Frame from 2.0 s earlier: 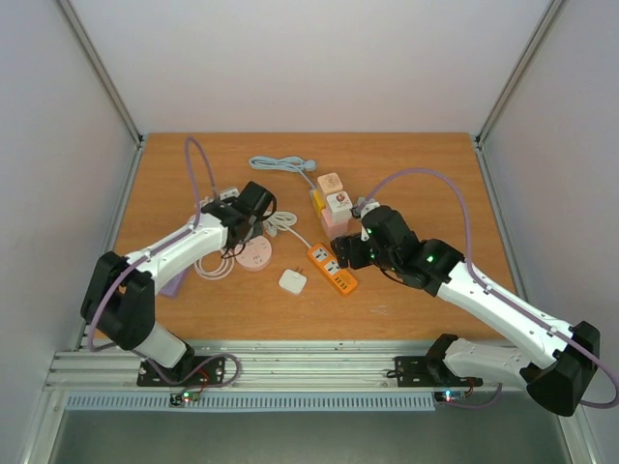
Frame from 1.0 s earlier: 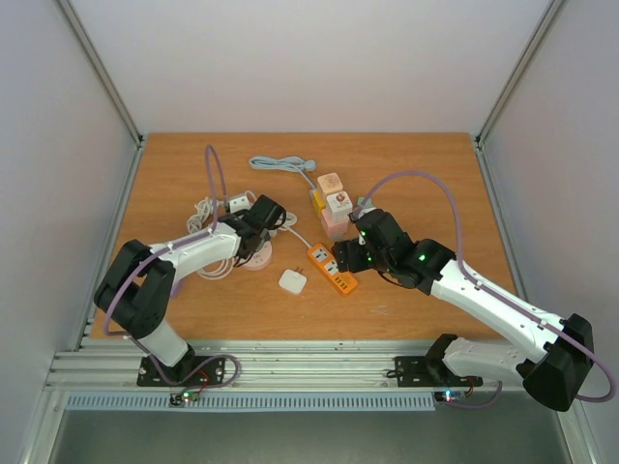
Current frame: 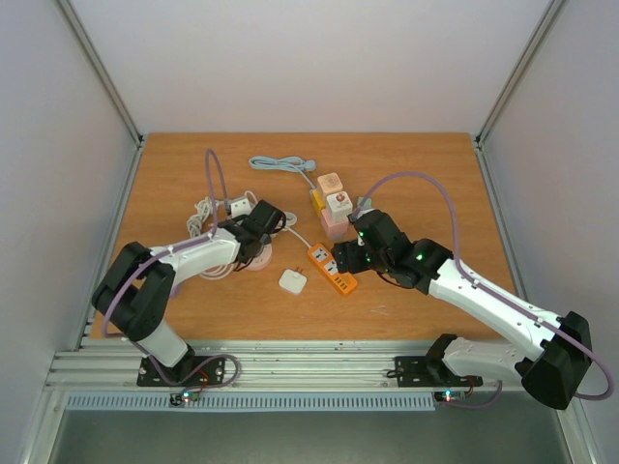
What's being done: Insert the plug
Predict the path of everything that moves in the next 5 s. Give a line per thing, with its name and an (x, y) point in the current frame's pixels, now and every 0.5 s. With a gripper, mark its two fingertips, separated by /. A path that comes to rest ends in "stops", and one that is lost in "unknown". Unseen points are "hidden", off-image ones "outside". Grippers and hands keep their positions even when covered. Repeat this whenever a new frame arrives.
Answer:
white square charger: (292, 281) (292, 281) (292, 281) (292, 281) (292, 281) (292, 281) (292, 281) hidden hidden (283, 246) (284, 238)
round pink socket: (254, 253) (266, 253) (269, 253) hidden (270, 256) stops
robot's left gripper: (241, 233)/(250, 230) (255, 233)/(264, 231) (259, 233)/(268, 232) (259, 237)/(268, 235) (254, 249)/(274, 246) (229, 227)/(258, 219) (211, 227)/(238, 217) (208, 226)/(234, 216) (209, 227)/(235, 216) (214, 231)/(240, 222) (247, 227)/(268, 221)
robot's right gripper: (333, 256)/(359, 238) (332, 256)/(359, 238) (332, 259)/(359, 242) (331, 258)/(358, 242) (331, 259)/(358, 243) (325, 266)/(351, 250) (291, 282)/(312, 263) (290, 298)/(306, 275) (289, 294)/(300, 276) (287, 283)/(301, 266) (278, 250)/(296, 236)

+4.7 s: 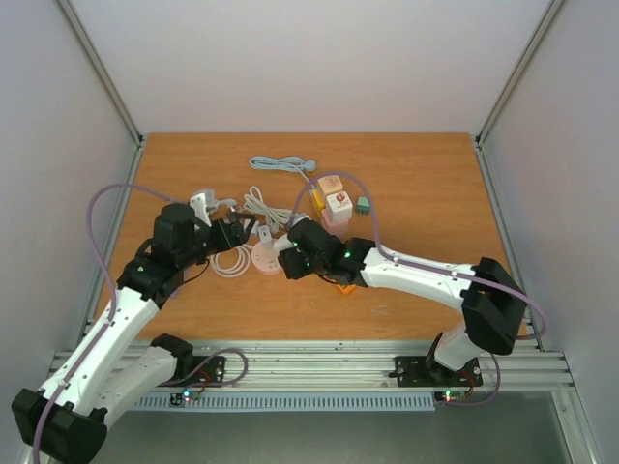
white square charger: (283, 246) (285, 230) (286, 226) (287, 234) (292, 247) (296, 255) (292, 245) (282, 227) (279, 228) (276, 233) (272, 237)
robot's left gripper: (228, 225)/(252, 217) (264, 226)/(279, 221) (279, 228)/(284, 226) (282, 226)/(284, 226) (294, 245)/(296, 246) (296, 246)/(297, 248) (297, 234)/(299, 240) (298, 228)/(298, 228) (294, 227)/(296, 227) (294, 223)/(294, 223) (286, 228)/(289, 228)
robot's right gripper: (280, 263)/(297, 248) (276, 246)/(294, 232) (272, 247)/(291, 233) (282, 251)/(304, 225) (293, 243)/(302, 222) (298, 244)/(299, 237) (295, 234)/(296, 230) (289, 215)/(290, 212) (289, 218)/(290, 214) (289, 218)/(290, 215) (292, 225)/(301, 211)

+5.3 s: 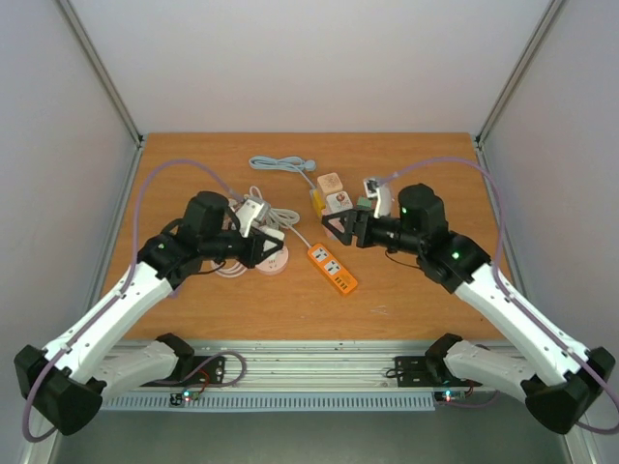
white square charger: (270, 241) (281, 257) (278, 262) hidden hidden hidden hidden hidden hidden hidden (272, 247)
robot's left gripper: (277, 242)/(281, 244) (282, 260)/(283, 265) (275, 263)/(275, 268) (274, 257)/(275, 262) (273, 254)/(274, 259) (272, 256)/(273, 261) (273, 256)/(274, 261) (275, 257)/(275, 262) (274, 258)/(275, 263) (273, 237)/(282, 269) (253, 197)/(280, 222)
robot's right gripper: (322, 225)/(339, 212) (351, 241)/(373, 229) (352, 244)/(375, 232) (350, 246)/(373, 234) (351, 245)/(374, 233) (352, 245)/(374, 233) (352, 245)/(374, 233) (352, 246)/(374, 234) (353, 246)/(376, 234) (353, 246)/(376, 233) (347, 247)/(370, 236)

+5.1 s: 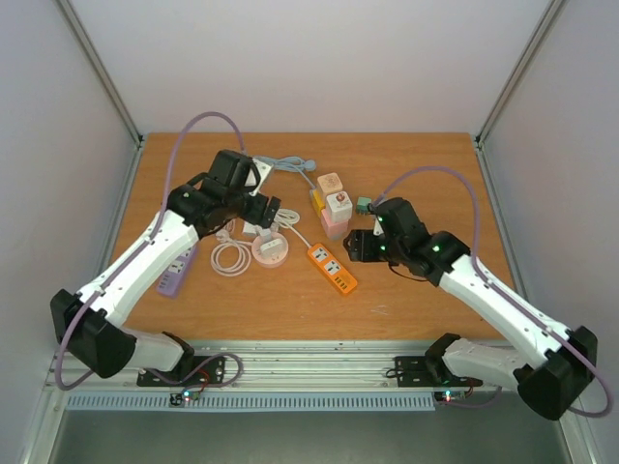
green plug adapter: (364, 205) (364, 205) (364, 206) (364, 207) (365, 208) hidden (302, 223) (279, 242) (276, 242) hidden hidden
robot's left gripper: (241, 189)/(275, 207) (222, 214)/(258, 224) (224, 214)/(258, 225) (228, 215)/(262, 226) (229, 215)/(263, 227) (244, 215)/(274, 226) (262, 221)/(285, 223) (279, 241)/(289, 237) (283, 249)/(288, 246) (257, 225)/(265, 227) (208, 223)/(216, 227)
robot's right gripper: (344, 246)/(368, 236) (364, 218)/(390, 218) (350, 204)/(374, 205) (355, 207)/(372, 206) (364, 207)/(378, 206) (354, 193)/(369, 188) (290, 239)/(297, 224) (278, 254)/(282, 237) (280, 258)/(282, 241) (288, 256)/(300, 226) (306, 261)/(325, 235)

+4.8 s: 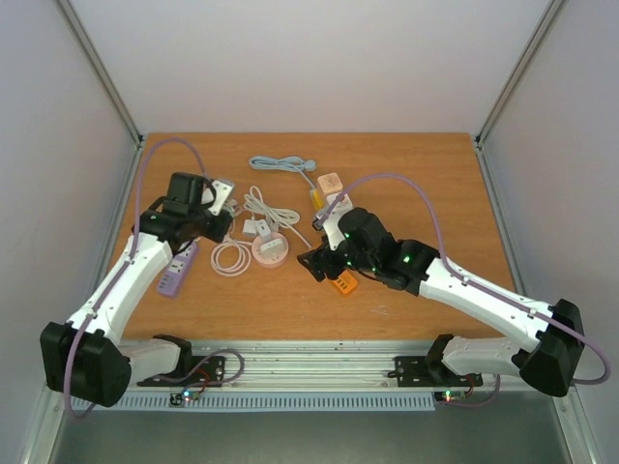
purple power strip: (178, 269) (178, 269) (178, 269) (178, 268) (178, 268) (178, 268) (179, 270) (184, 265) (189, 259) stops
robot's left gripper: (221, 216)/(229, 220) (189, 244)/(197, 248) (182, 242)/(190, 244) (183, 243)/(191, 246) (181, 242)/(189, 245) (183, 240)/(191, 243) (183, 246)/(191, 249) (189, 243)/(197, 245) (192, 234)/(201, 236) (187, 226)/(203, 230) (192, 234)/(200, 236)
robot's right gripper: (301, 262)/(317, 234) (314, 254)/(334, 231) stops

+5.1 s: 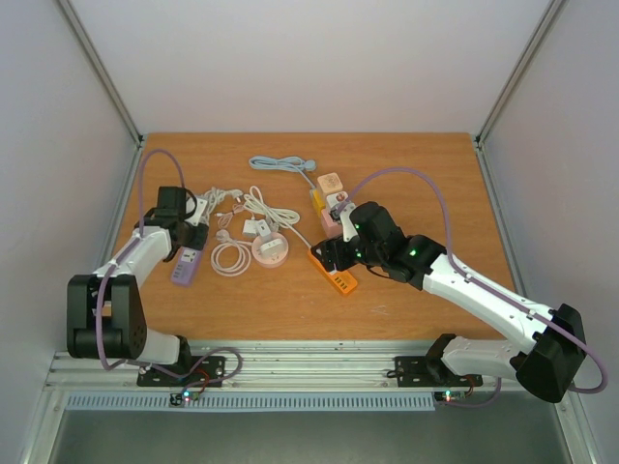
white charger with pink cable: (251, 227) (251, 227) (251, 227) (251, 227) (251, 227) (250, 228) (248, 231) (245, 233) (243, 223) (268, 214) (282, 209)
robot's left gripper: (193, 233)/(200, 236) (195, 230)/(202, 232) (173, 199)/(209, 209) (138, 200)/(179, 191) (216, 218)/(233, 210) (237, 221)/(252, 216) (241, 231)/(254, 228) (237, 232)/(254, 230) (235, 220)/(249, 218) (252, 190)/(266, 191) (296, 222)/(303, 234)
robot's right gripper: (313, 254)/(333, 234) (314, 254)/(333, 234) (314, 254)/(334, 234) (316, 245)/(338, 227) (318, 245)/(341, 230) (322, 244)/(346, 230) (322, 246)/(345, 231) (322, 246)/(345, 232) (323, 244)/(347, 230) (328, 239)/(353, 223) (313, 249)/(330, 231)

